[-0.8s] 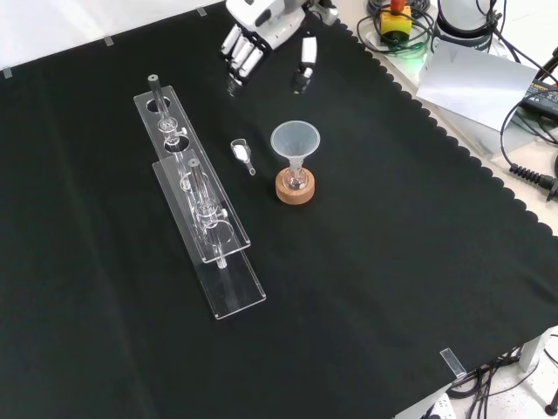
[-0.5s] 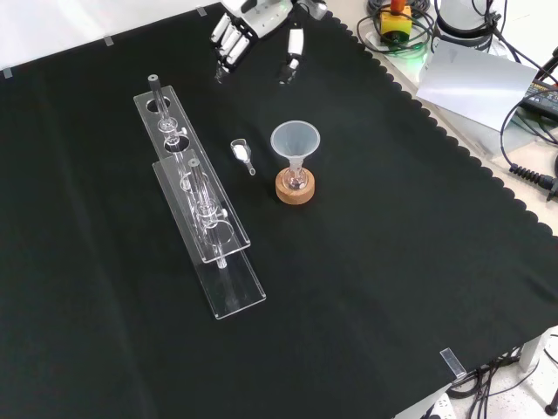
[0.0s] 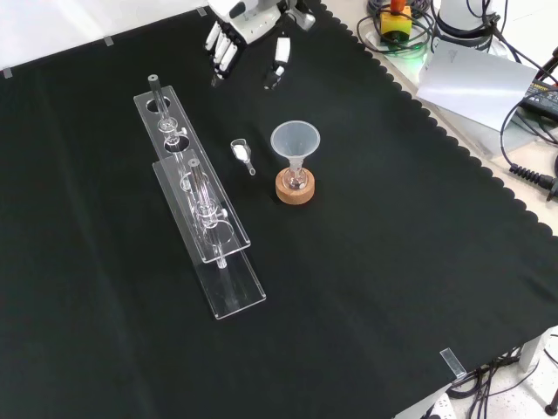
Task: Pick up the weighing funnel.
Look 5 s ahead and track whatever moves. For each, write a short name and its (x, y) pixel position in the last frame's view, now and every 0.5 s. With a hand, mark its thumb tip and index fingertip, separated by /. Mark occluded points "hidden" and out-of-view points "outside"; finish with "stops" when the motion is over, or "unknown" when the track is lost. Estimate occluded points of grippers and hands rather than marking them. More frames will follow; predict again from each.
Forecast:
white and black robot hand: (268, 87)/(214, 85) (266, 111)/(219, 113) (261, 127)/(217, 129) (256, 142)/(214, 145) (257, 144)/(217, 147) (258, 146)/(219, 150) (259, 148)/(221, 152) (258, 150)/(222, 153) (256, 151)/(223, 155) (258, 151)/(225, 154) (258, 149)/(225, 150)

